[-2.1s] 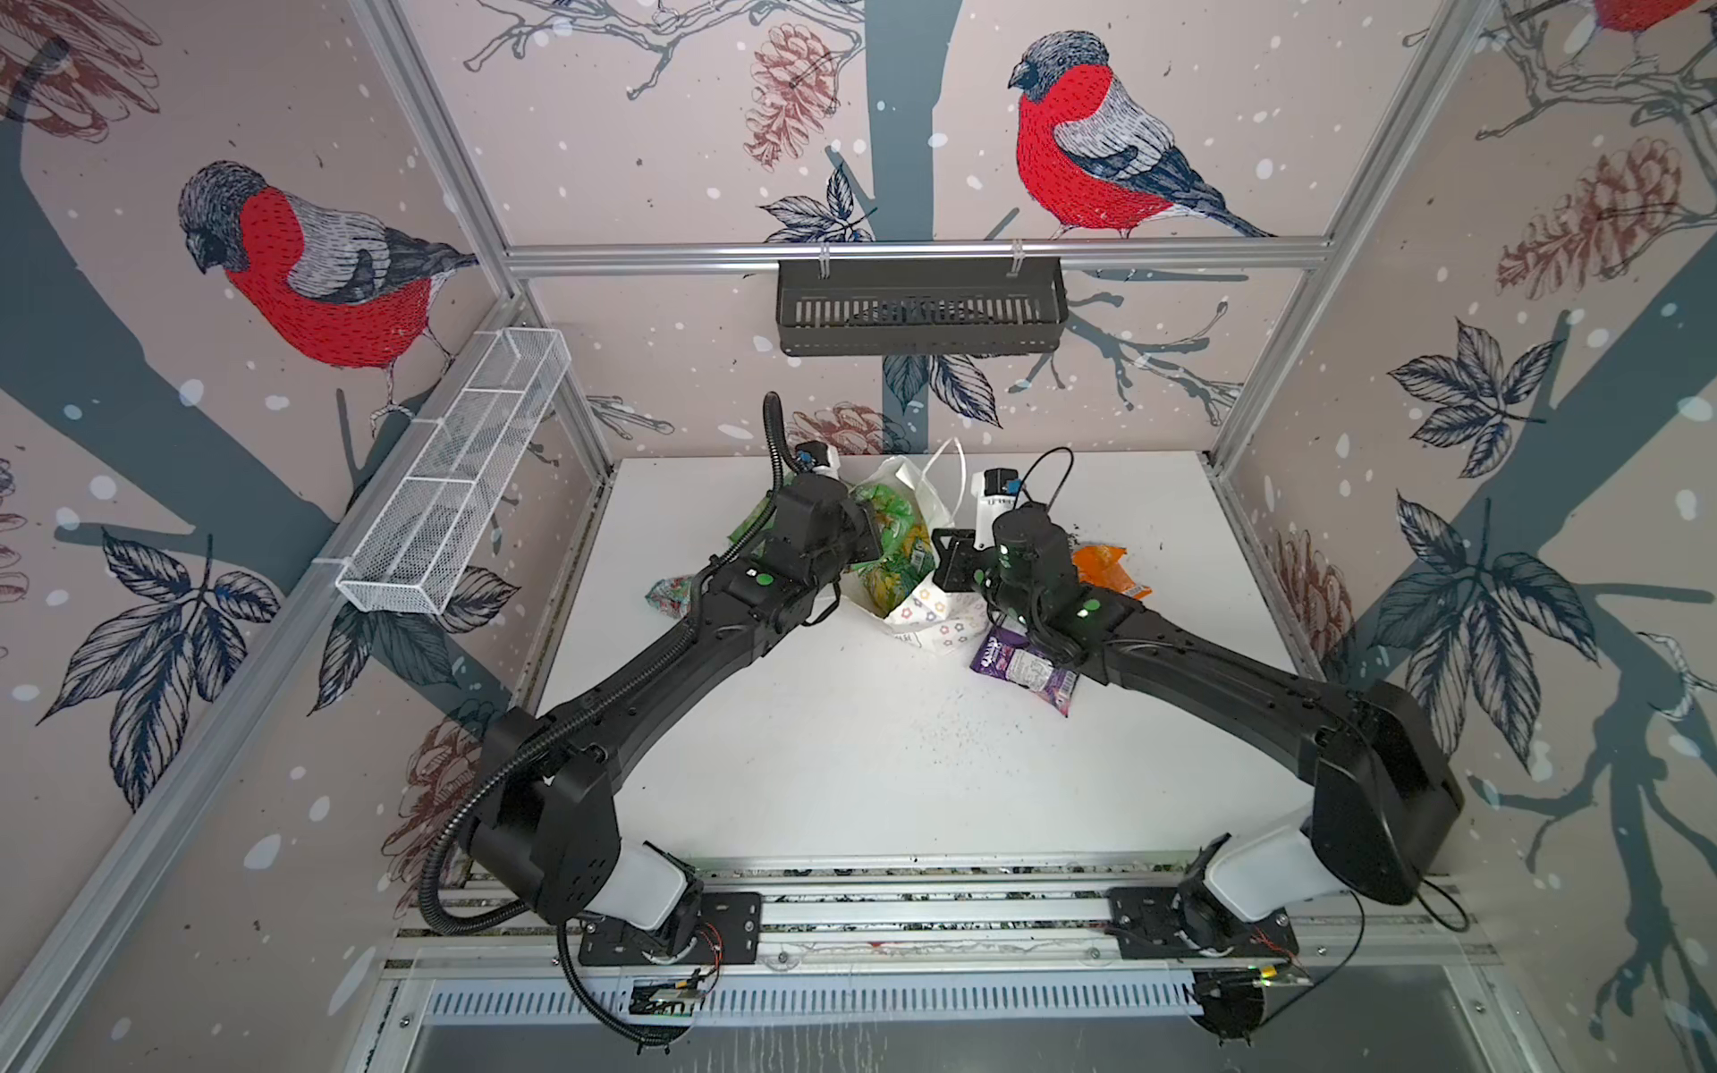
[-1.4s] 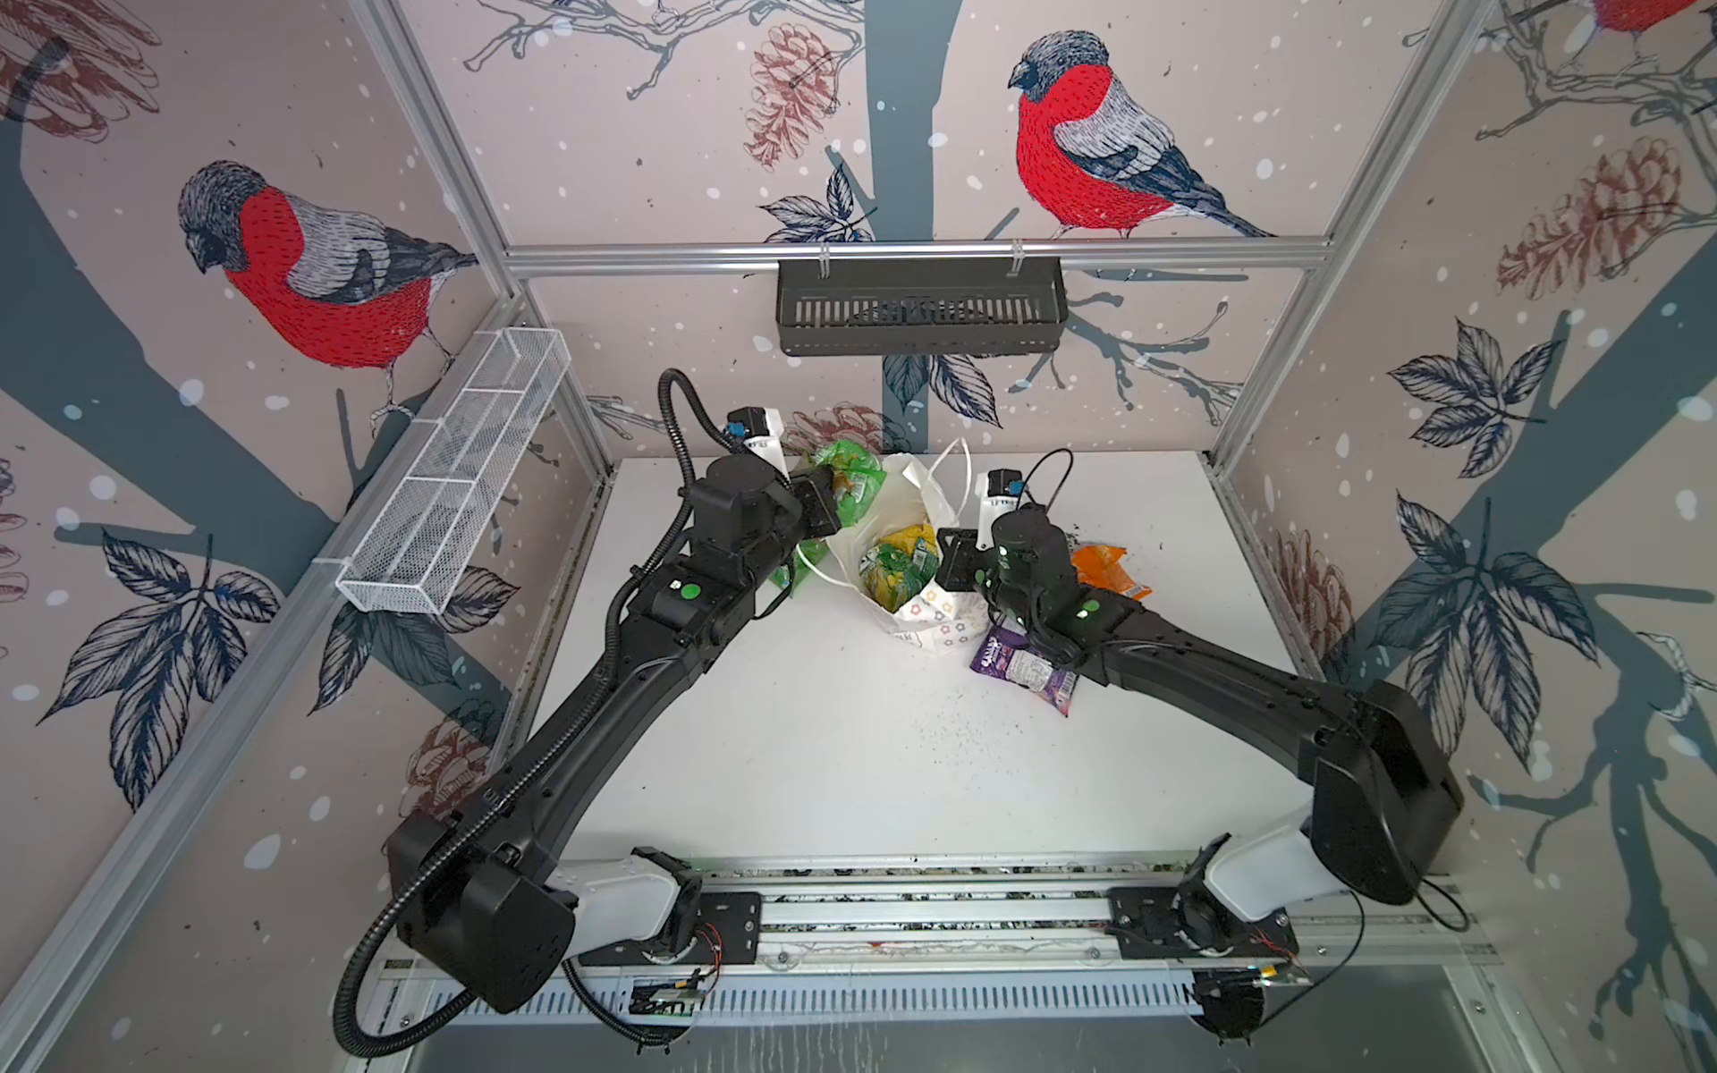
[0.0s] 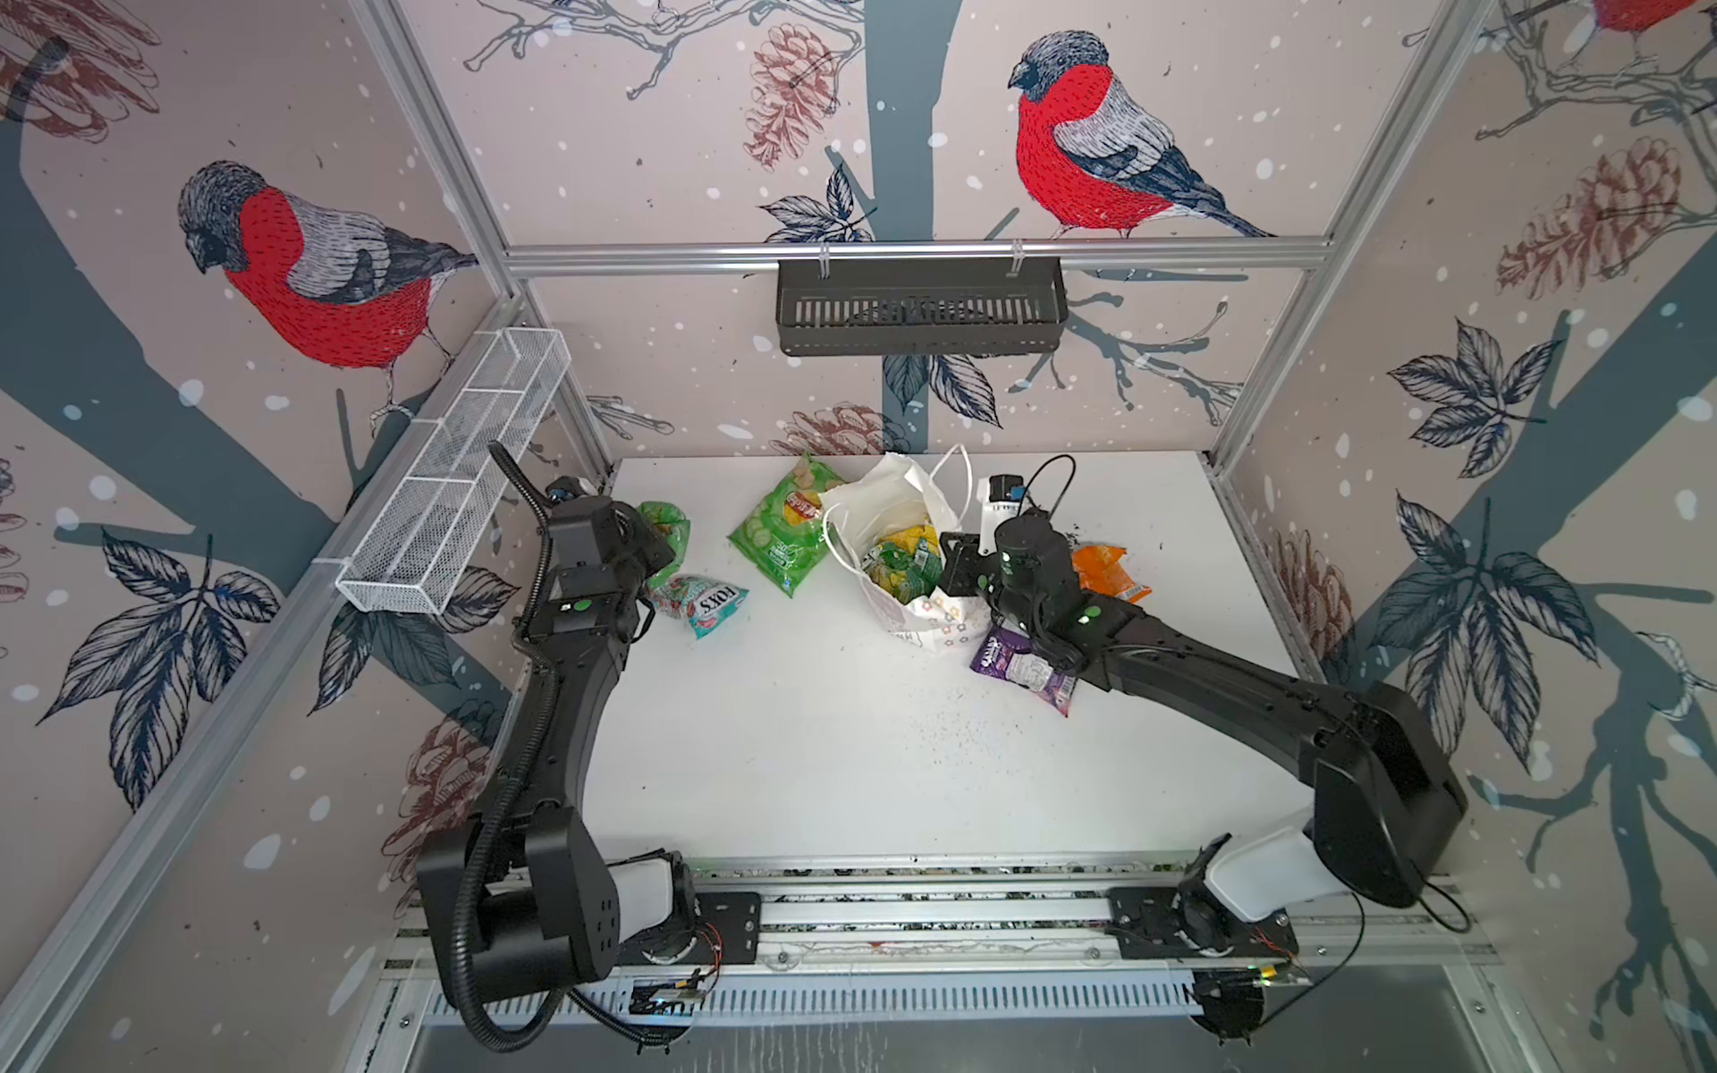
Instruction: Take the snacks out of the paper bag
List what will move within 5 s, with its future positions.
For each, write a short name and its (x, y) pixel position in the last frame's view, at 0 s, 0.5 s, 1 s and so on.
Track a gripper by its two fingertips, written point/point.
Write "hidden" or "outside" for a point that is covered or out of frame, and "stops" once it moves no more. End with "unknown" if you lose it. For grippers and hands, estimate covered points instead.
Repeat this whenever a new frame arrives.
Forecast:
small light green snack packet: (657, 539) (683, 555) (716, 555) stops
dark green snack packet: (899, 569) (899, 569) (902, 563) (906, 535) (920, 510) hidden hidden hidden hidden hidden hidden
yellow-green snack packet: (909, 553) (909, 553) (913, 547) (918, 517) (934, 494) hidden hidden hidden hidden hidden hidden
golden yellow snack packet: (915, 536) (915, 536) (919, 531) (928, 503) (944, 483) hidden hidden hidden hidden hidden hidden
robot's left gripper: (641, 532)/(642, 531) (666, 547)/(667, 547) (659, 554)/(696, 530) (658, 544)/(698, 519) (656, 538)/(697, 515) (697, 517)/(739, 501) (777, 566)/(814, 560) (820, 623)/(858, 622) (833, 605)/(871, 603) (800, 612)/(840, 607) (802, 632)/(842, 626)
robot's right gripper: (941, 538)/(943, 538) (941, 537)/(944, 537) (940, 531)/(943, 531) (963, 490)/(966, 490) (942, 463)/(945, 463) (909, 528)/(911, 527) (937, 554)/(939, 553) (927, 547)/(930, 547) (921, 561)/(931, 559) (900, 582)/(930, 572) (902, 576)/(904, 575)

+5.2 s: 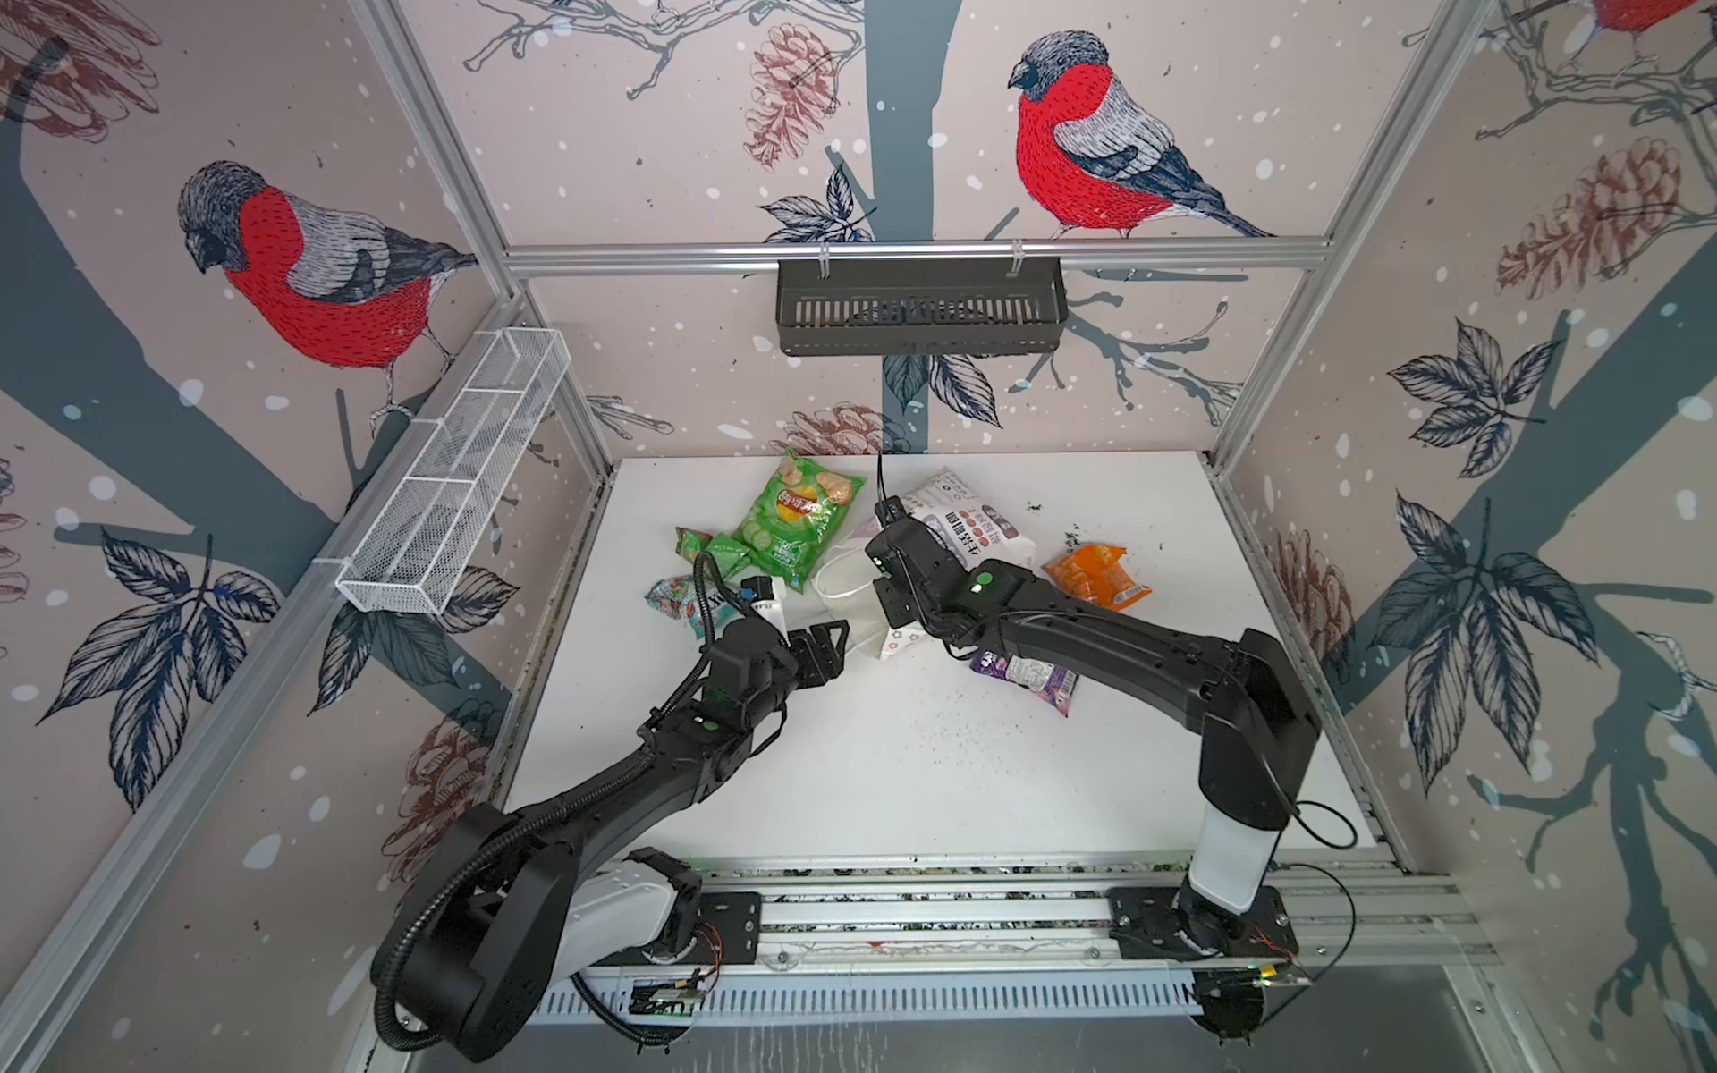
dark green snack packet: hidden hidden hidden hidden hidden hidden (909, 585) (877, 592) (820, 584) (753, 588) (746, 617)
robot's left gripper: (808, 633)/(847, 625) (844, 614)/(881, 606) (882, 595)/(915, 584) (899, 575)/(932, 559) (925, 558)/(926, 557) (910, 554)/(911, 554) (891, 556)/(892, 556) (861, 553)/(862, 553) (815, 535)/(816, 535) (738, 526)/(738, 526) (719, 574)/(720, 573)
robot's right gripper: (901, 575)/(903, 574) (912, 581)/(914, 581) (912, 577)/(914, 576) (912, 582)/(914, 581) (917, 583)/(919, 583) (933, 584)/(935, 583) (938, 579)/(940, 578) (943, 573)/(945, 573) stops

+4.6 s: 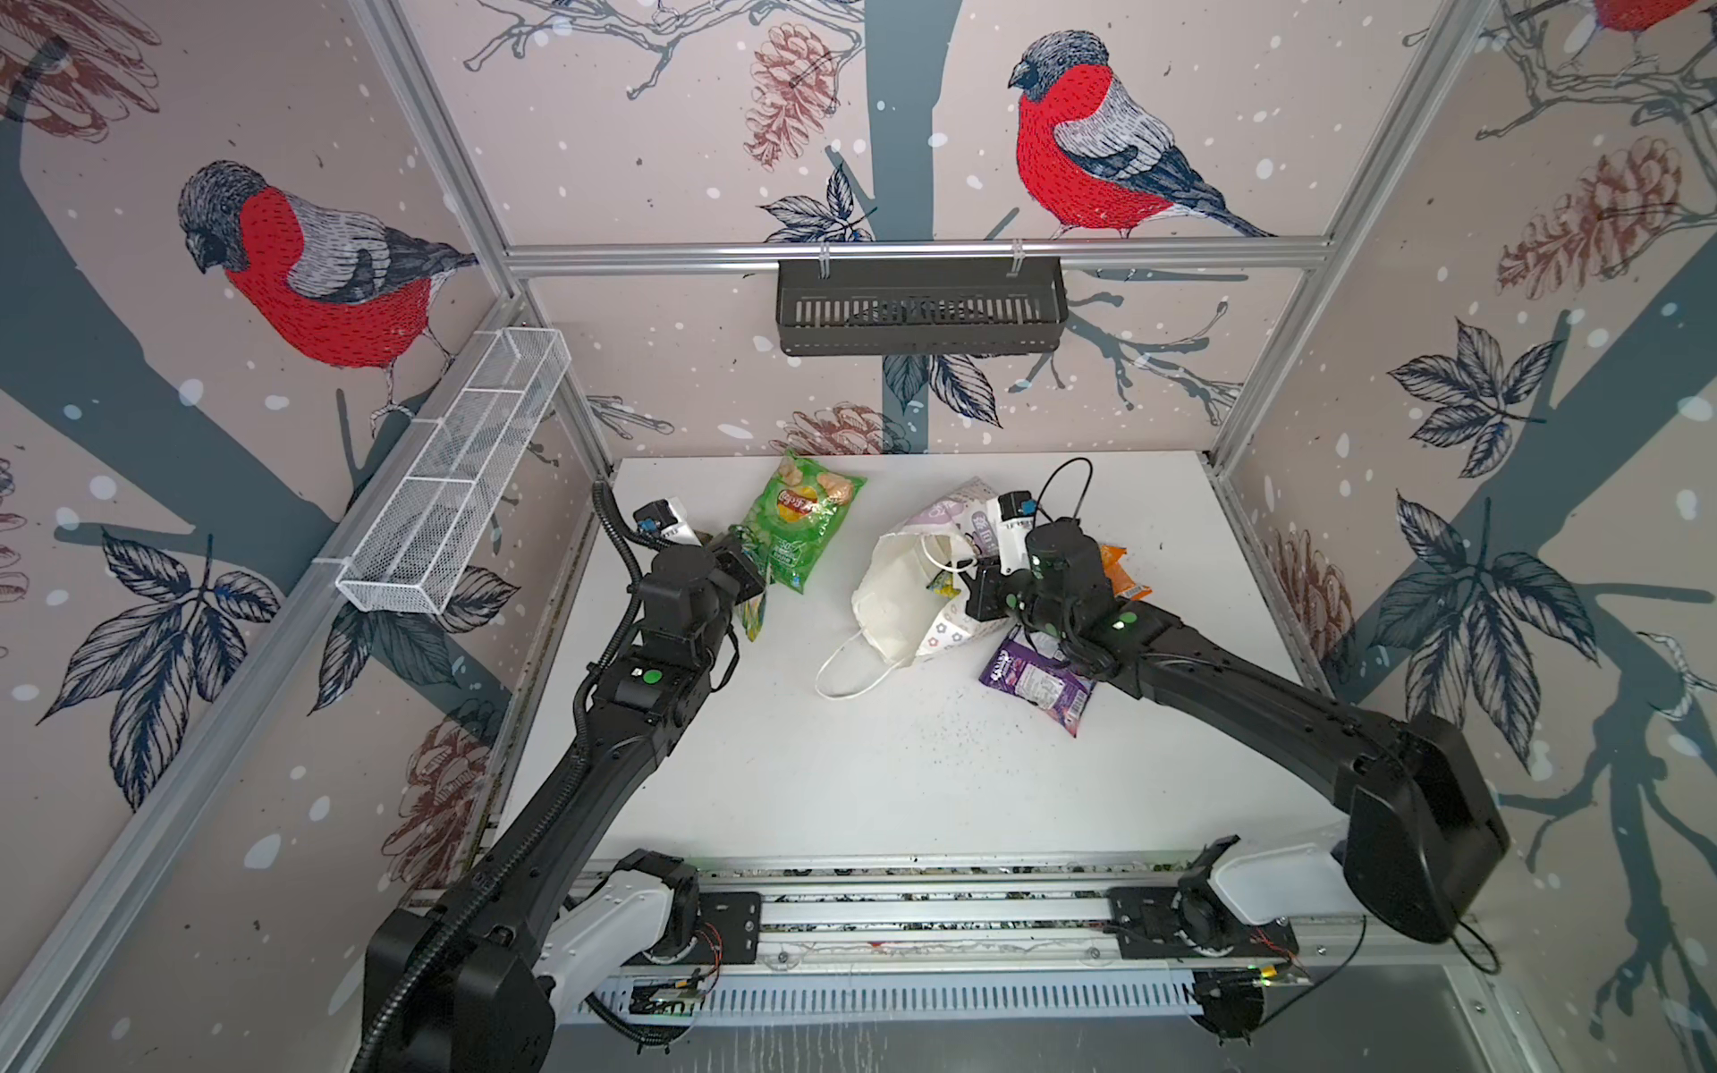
dark green snack packet: (746, 593) (746, 623) (748, 643) stops
robot's left gripper: (731, 538)/(732, 537) (717, 579)/(718, 578) (689, 580)/(732, 558) (743, 581)/(782, 568) (826, 626)/(863, 623) (888, 628)/(924, 630) (915, 601)/(953, 603) (915, 598)/(953, 599) (916, 604)/(951, 603) (931, 597)/(968, 596) (952, 592)/(991, 590)

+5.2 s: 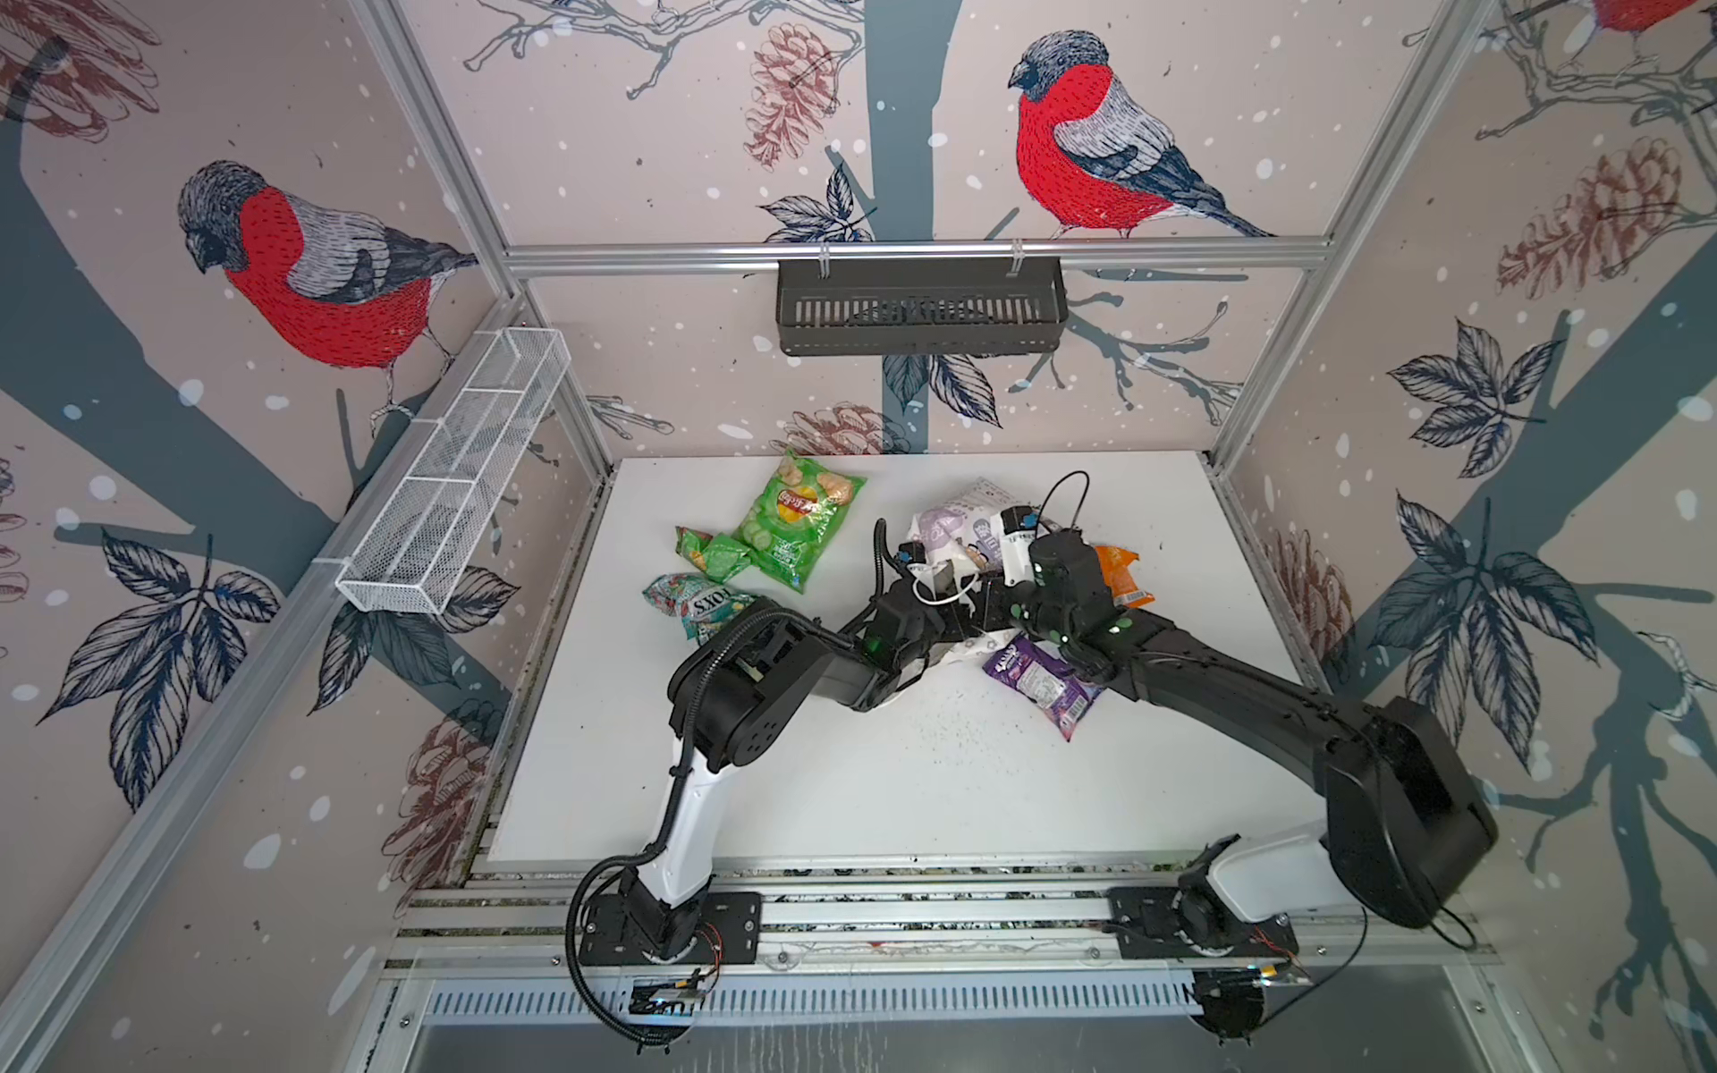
white paper bag: (966, 571) (974, 571) (974, 571) (974, 573) (976, 574) (982, 574) (993, 579) (1009, 577) (1021, 577) (1031, 577) (1035, 577)
purple snack packet: (1044, 681) (1046, 684) (1046, 684) (1046, 684) (1049, 685) (1054, 687) (1068, 697) (1070, 697) stops
orange snack packet: (1103, 577) (1111, 577) (1111, 577) (1111, 577) (1114, 576) (1121, 574) (1129, 574) (1140, 569) stops
robot's left gripper: (951, 597)/(992, 594) (959, 598)/(986, 597) (967, 598)/(969, 598) (955, 585)/(955, 585) (950, 599)/(987, 593) (971, 594)/(1014, 586) (991, 593)/(1006, 590) (1006, 583)/(1007, 582) (1003, 583)/(1011, 581) (998, 591)/(1041, 580) (1026, 585)/(1056, 572)
robot's right gripper: (961, 583)/(963, 583) (965, 583)/(967, 583) (965, 584)/(966, 584) (970, 586)/(972, 586) (968, 586)/(970, 586) (969, 585)/(970, 584) (979, 597)/(981, 596) (1001, 589)/(1002, 589) (1017, 599)/(1018, 599) stops

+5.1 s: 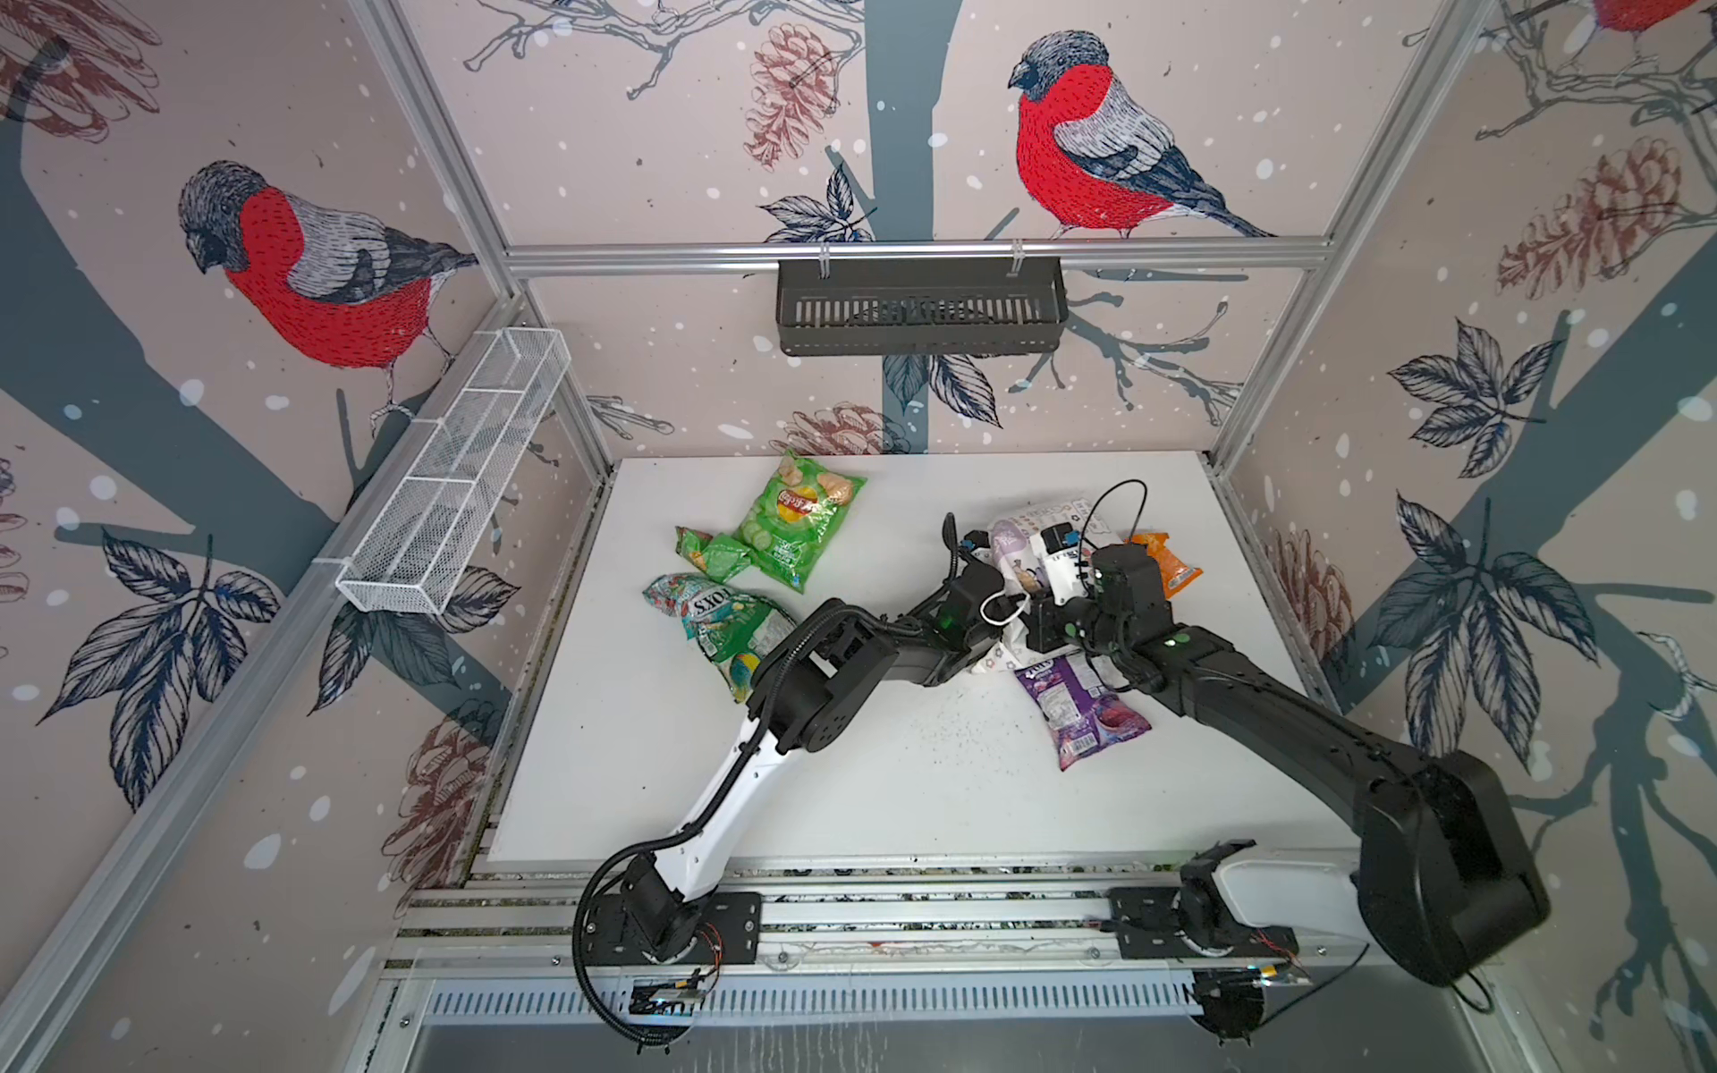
yellow-green snack packet: hidden hidden (1001, 606) (987, 605) (971, 598) (957, 581) (927, 553) (878, 544) (826, 561) (796, 574) (801, 580)
robot's left gripper: (1041, 585)/(1057, 578) (1020, 583)/(1021, 582) (982, 583)/(983, 583) (971, 577)/(972, 576) (968, 576)/(969, 576) (954, 560)/(955, 560) (922, 537)/(923, 537) (872, 526)/(873, 526) (811, 525)/(812, 525) (781, 523)/(782, 523) (767, 527)/(806, 511)
robot's right gripper: (1007, 603)/(1008, 603) (1015, 606)/(1017, 606) (1029, 594)/(1031, 593) (1043, 595)/(1045, 595) (1049, 592)/(1051, 592) (1059, 581)/(1061, 580) (1055, 578)/(1057, 578) (1051, 568)/(1053, 568) (1071, 604)/(1073, 603) stops

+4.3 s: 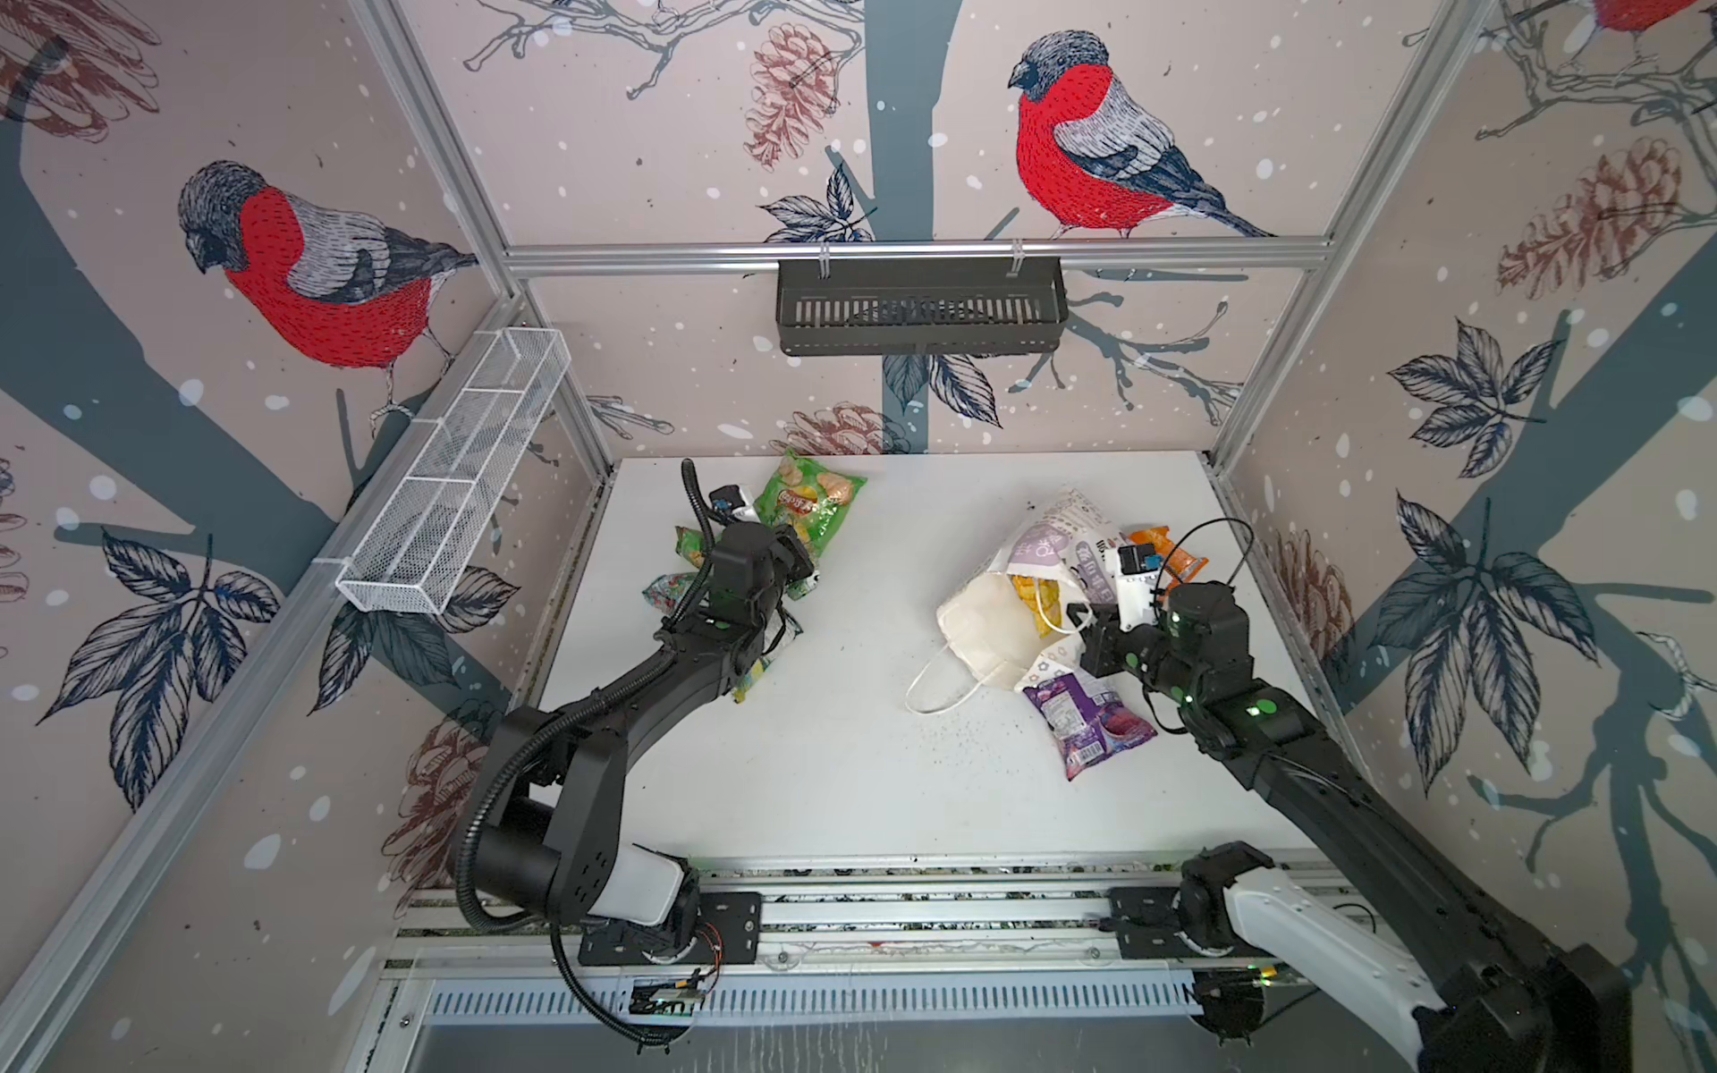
white paper bag: (1025, 596) (1023, 596) (1021, 596) (1013, 593) (967, 573) (903, 560) (895, 565) (893, 566) (898, 568) stops
golden yellow snack packet: (1038, 598) (1035, 599) (1032, 600) (1025, 593) (976, 566) (907, 561) (902, 567) (903, 569) (908, 576) stops
robot's left gripper: (786, 528)/(787, 527) (770, 523)/(806, 509) (795, 539)/(832, 530) (822, 594)/(849, 593) (849, 606)/(876, 606) (858, 611)/(887, 611) (854, 627)/(894, 631) (869, 640)/(905, 651) (890, 618)/(924, 629) (901, 593)/(943, 605) (877, 587)/(927, 595)
robot's right gripper: (1069, 609)/(1070, 609) (1066, 614)/(1067, 613) (1065, 613)/(1067, 613) (1060, 615)/(1062, 614) (1009, 565)/(1010, 565) (939, 560)/(941, 559) (918, 563)/(920, 562) (928, 568)/(930, 567) (927, 581)/(929, 580) stops

